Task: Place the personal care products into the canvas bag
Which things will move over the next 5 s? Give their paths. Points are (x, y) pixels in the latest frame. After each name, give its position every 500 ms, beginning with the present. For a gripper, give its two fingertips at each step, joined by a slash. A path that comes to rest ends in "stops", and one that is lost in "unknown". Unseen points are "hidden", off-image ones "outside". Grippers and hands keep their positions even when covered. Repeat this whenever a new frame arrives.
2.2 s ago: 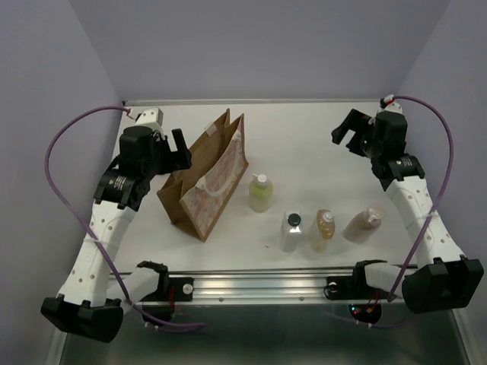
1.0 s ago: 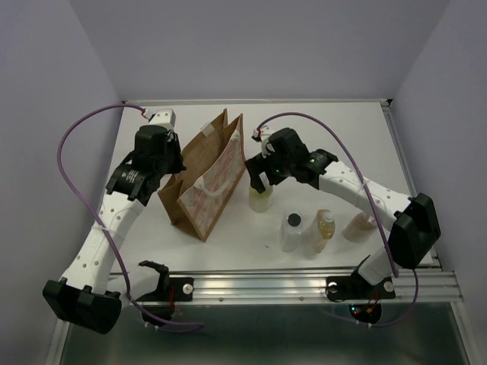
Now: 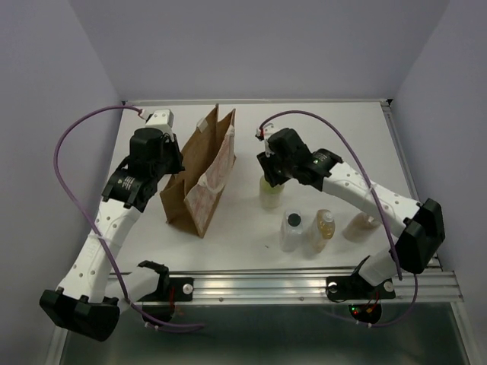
brown canvas bag: (199, 172) (198, 171) (203, 172) (206, 172) (208, 175) (210, 178) (210, 186) (211, 191) (214, 192) (213, 190) (211, 183)
pale green pump bottle: (271, 189) (237, 142) (210, 135) (213, 157) hidden hidden hidden hidden hidden hidden hidden
robot's right gripper: (265, 176)/(273, 171) (234, 108)/(242, 102) (198, 124)/(205, 118) (203, 150)/(209, 144) (193, 176)/(198, 170) (200, 191)/(205, 184) (196, 203)/(200, 196) (199, 210)/(199, 203) (203, 213)/(202, 206) (201, 207)/(205, 186) (201, 177)/(217, 155)

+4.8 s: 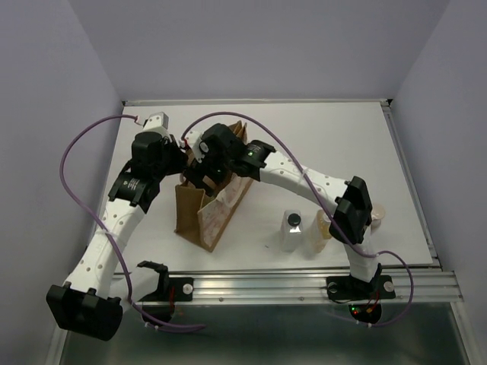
brown canvas bag: (212, 186) (209, 179) (210, 174) (211, 170) (218, 159) (224, 157) (227, 157) (222, 157) stops
robot's left gripper: (186, 155)/(186, 155) (187, 148)/(187, 148) (186, 147)/(186, 147) (182, 147)/(182, 147) (179, 144)/(179, 144) (175, 144)/(175, 144) (172, 146)/(172, 146) (184, 140)/(184, 140) stops
robot's right gripper: (196, 189)/(209, 166) (212, 145)/(235, 129) (222, 120)/(249, 112) (235, 147)/(235, 147) (252, 134)/(252, 134) (270, 132)/(270, 132) (276, 132)/(276, 132) (250, 133)/(263, 128) (260, 141)/(284, 130) (274, 193)/(299, 186) (277, 222)/(301, 214)

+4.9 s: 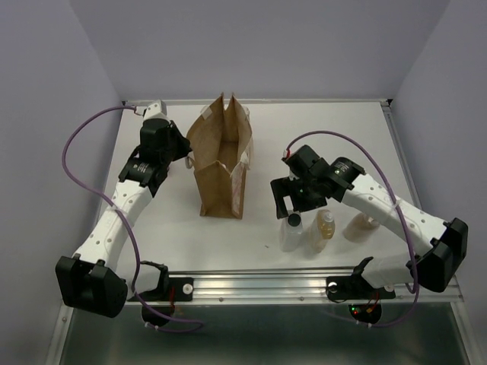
white bottle with black cap: (291, 231) (291, 231) (270, 153) (253, 130) (238, 145) (237, 157) (236, 165) (235, 167) (233, 167) stops
robot's right gripper: (277, 217)/(302, 210) (284, 221)/(299, 217) (275, 146)/(292, 143) (235, 111)/(251, 108) (228, 131)/(243, 129) (229, 151)/(243, 148) (231, 160)/(245, 157) (230, 166)/(244, 163) (228, 168)/(246, 163) (224, 151)/(251, 144) (271, 136)/(303, 133)

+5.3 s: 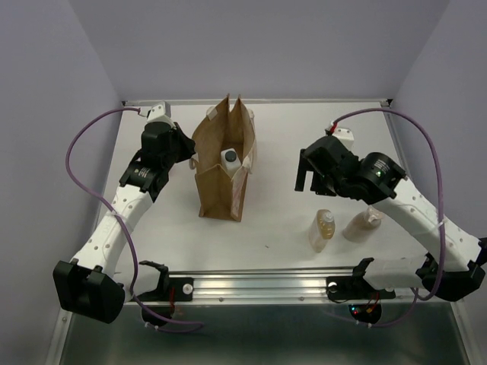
amber bottle with white cap: (322, 230) (322, 230) (321, 230) (295, 169) (253, 129) (232, 128) (223, 132) (219, 133) (220, 152) (219, 158) (217, 161)
robot's right gripper: (299, 181)/(331, 184) (313, 207)/(343, 212) (316, 224)/(334, 226) (294, 167)/(312, 168) (254, 104)/(272, 102) (225, 121)/(242, 120) (220, 121)/(236, 120) (215, 118)/(231, 117) (214, 139)/(230, 138) (211, 149)/(226, 147) (205, 149)/(223, 146)

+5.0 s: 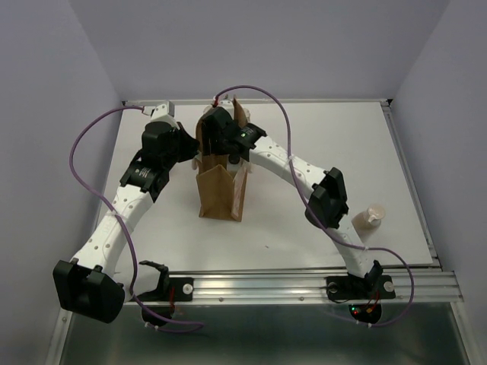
tall beige pump bottle: (364, 224) (364, 224) (364, 224) (364, 224) (364, 224) (364, 224) (364, 224) (366, 224) (366, 223) (362, 213) (346, 176)
robot's right gripper: (205, 149)/(223, 147) (199, 150)/(224, 145) (212, 111)/(241, 106) (300, 95)/(333, 102) (368, 182)/(396, 200) (358, 210)/(385, 225) (360, 215)/(386, 231) (360, 207)/(384, 226) (364, 212)/(381, 226) (358, 205)/(378, 215) (343, 172)/(362, 178)

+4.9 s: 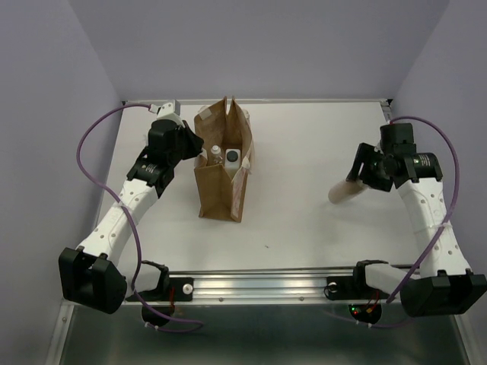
tall beige pump bottle: (350, 187) (335, 146) (260, 106) (239, 109) (227, 113) (214, 118) (214, 118) (216, 124) (223, 142) stops
robot's left gripper: (201, 140)/(201, 140) (201, 140)/(201, 140) (201, 140)/(202, 140) (202, 140)/(202, 140) (201, 141)/(201, 141) (201, 141)/(201, 141) (200, 141)/(200, 141) (199, 141)/(199, 141) (197, 141)/(197, 141) (195, 142)/(196, 141) (161, 126)/(187, 115)
robot's right gripper: (347, 177)/(366, 184) (332, 130)/(349, 133) (254, 90)/(268, 86) (217, 102)/(227, 97) (208, 110)/(218, 103) (204, 104)/(214, 97) (205, 100)/(216, 94) (210, 85)/(210, 85) (213, 81)/(213, 81) (226, 96)/(230, 94) (231, 112)/(257, 104)

